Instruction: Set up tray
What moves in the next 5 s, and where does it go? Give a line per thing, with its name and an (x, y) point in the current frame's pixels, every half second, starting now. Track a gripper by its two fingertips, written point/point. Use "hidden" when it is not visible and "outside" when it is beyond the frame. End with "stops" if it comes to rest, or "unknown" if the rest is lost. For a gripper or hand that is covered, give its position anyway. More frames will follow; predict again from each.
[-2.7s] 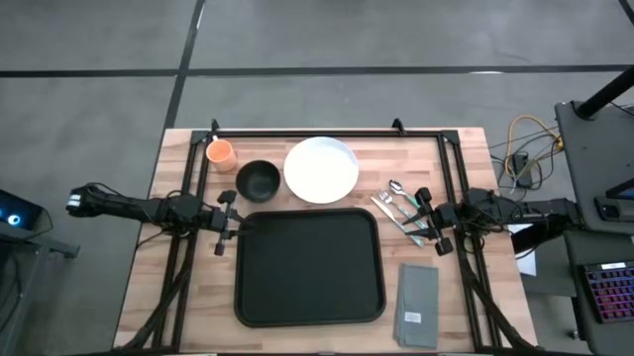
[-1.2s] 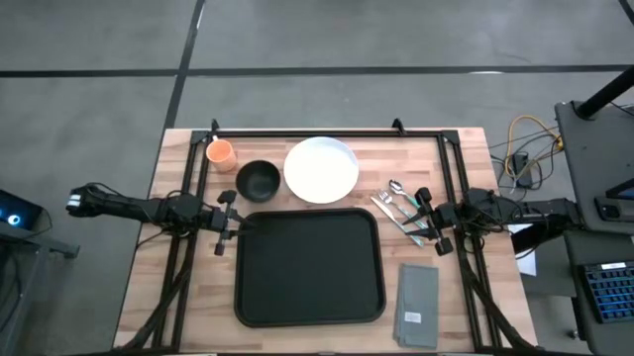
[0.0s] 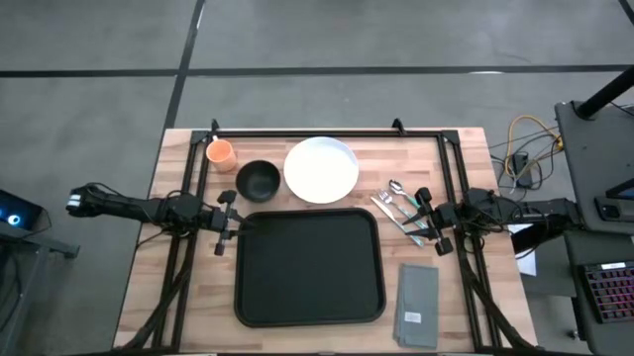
robot's left gripper: (255, 225)/(254, 229) (255, 225)/(254, 229) (255, 225)/(254, 229) (255, 225)/(254, 229) (255, 223)/(254, 228) (244, 178)/(246, 182) (231, 162)/(233, 166) (214, 157)/(218, 161) (214, 148)/(225, 162) (210, 145)/(222, 156) (208, 140)/(219, 150)

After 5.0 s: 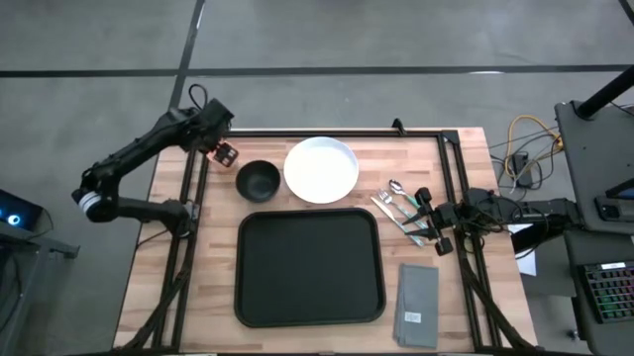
robot's left gripper: (208, 140)/(219, 150) (221, 147)/(231, 156) (222, 153)/(231, 162) (227, 158)/(227, 158) (226, 153)/(226, 153) (240, 151)/(240, 151) (260, 188)/(260, 188) (262, 218)/(262, 218) (261, 231)/(261, 231) stops

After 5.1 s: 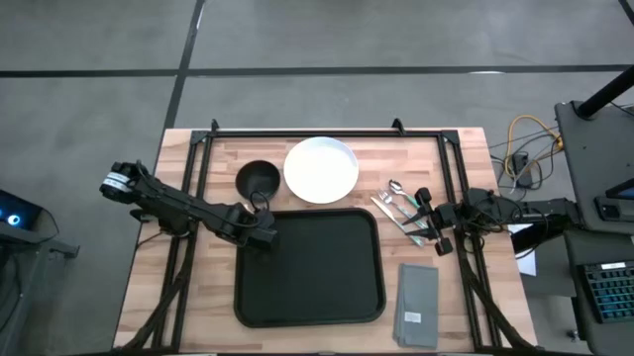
robot's left gripper: (259, 234)/(259, 234) (260, 232)/(260, 233) (258, 229)/(260, 234) (272, 226)/(273, 233) (279, 196)/(281, 203) (289, 212)/(290, 219) (254, 221)/(253, 229) (244, 221)/(242, 228) (238, 221)/(236, 228) (241, 226)/(239, 233) (247, 229)/(244, 236)

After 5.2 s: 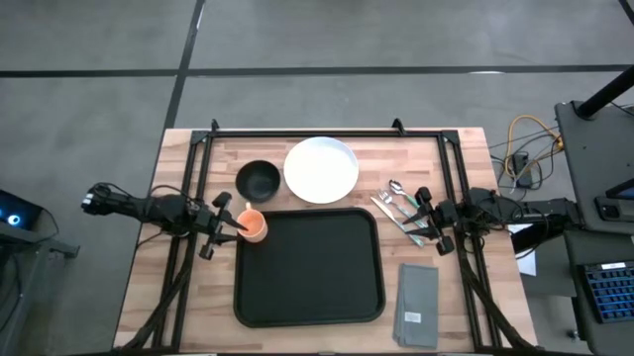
robot's left gripper: (246, 229)/(244, 236) (235, 248)/(230, 254) (197, 279)/(190, 282) stops
robot's right gripper: (405, 231)/(402, 224) (400, 221)/(399, 215) (400, 222)/(398, 215) (398, 214)/(398, 207) (396, 199)/(397, 192) (373, 200)/(373, 193) (362, 192)/(362, 185) (350, 194)/(348, 188) (348, 196)/(346, 190) stops

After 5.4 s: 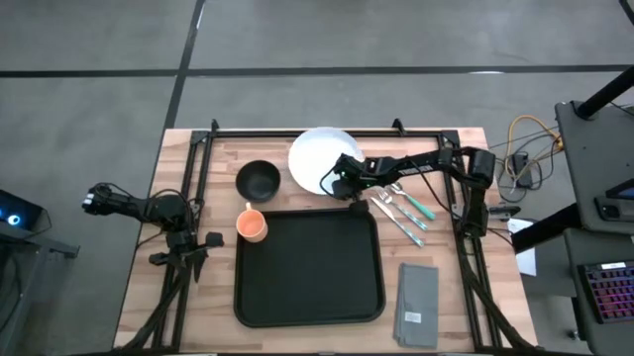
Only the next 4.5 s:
white plate: (326, 161) (338, 155) (342, 167) (338, 186) (326, 206) (320, 225) (311, 253) (299, 273) (288, 278) (283, 277)
robot's right gripper: (342, 192)/(342, 191) (346, 184)/(346, 184) (352, 199)/(352, 199) (353, 218)/(353, 218) (349, 235)/(349, 235) (349, 253)/(349, 253) (349, 278)/(349, 278) (335, 288)/(335, 288) (323, 293)/(323, 293) (320, 288)/(320, 288)

